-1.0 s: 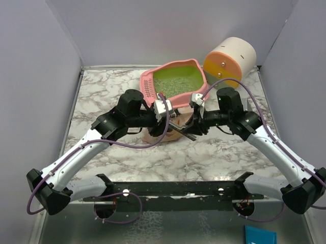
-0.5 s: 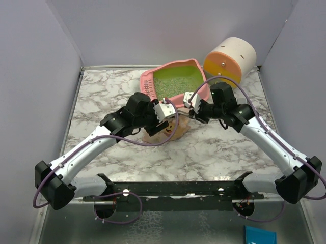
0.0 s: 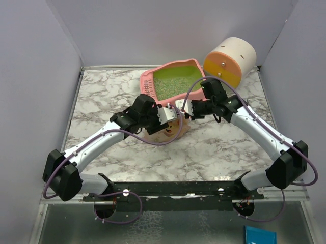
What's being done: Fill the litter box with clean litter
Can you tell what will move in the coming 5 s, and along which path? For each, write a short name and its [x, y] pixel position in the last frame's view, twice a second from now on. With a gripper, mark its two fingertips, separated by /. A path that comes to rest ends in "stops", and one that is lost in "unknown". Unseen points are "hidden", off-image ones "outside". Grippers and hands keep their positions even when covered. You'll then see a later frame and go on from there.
long black bag clip: hidden hidden hidden hidden [177, 113] [174, 116] [173, 117] [171, 118] [168, 117] stops
robot's left gripper: [158, 118]/[161, 128] [158, 121]/[159, 121] [158, 119]/[158, 120] [155, 117]/[155, 117] [161, 114]/[161, 115] [159, 119]/[159, 119] [159, 119]/[159, 119] [159, 119]/[159, 119] [159, 119]/[159, 119] [159, 119]/[159, 119] [160, 108]/[161, 113]
robot's right gripper: [186, 115]/[185, 111] [185, 113]/[185, 109] [182, 116]/[182, 112] [187, 116]/[187, 113] [192, 114]/[192, 110] [188, 118]/[188, 115] [188, 117]/[188, 114] [185, 118]/[185, 115] [181, 119]/[180, 115] [177, 118]/[177, 115] [178, 124]/[178, 107]

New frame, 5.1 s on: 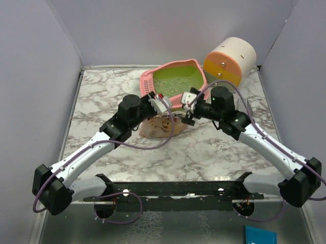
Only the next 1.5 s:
robot's left gripper: [154, 95]/[159, 102] [125, 73]/[135, 72] [120, 90]/[130, 88] [119, 101]/[128, 98]
robot's right gripper: [178, 115]/[184, 96] [196, 82]/[210, 77] [194, 93]/[207, 88] [200, 101]/[213, 95]

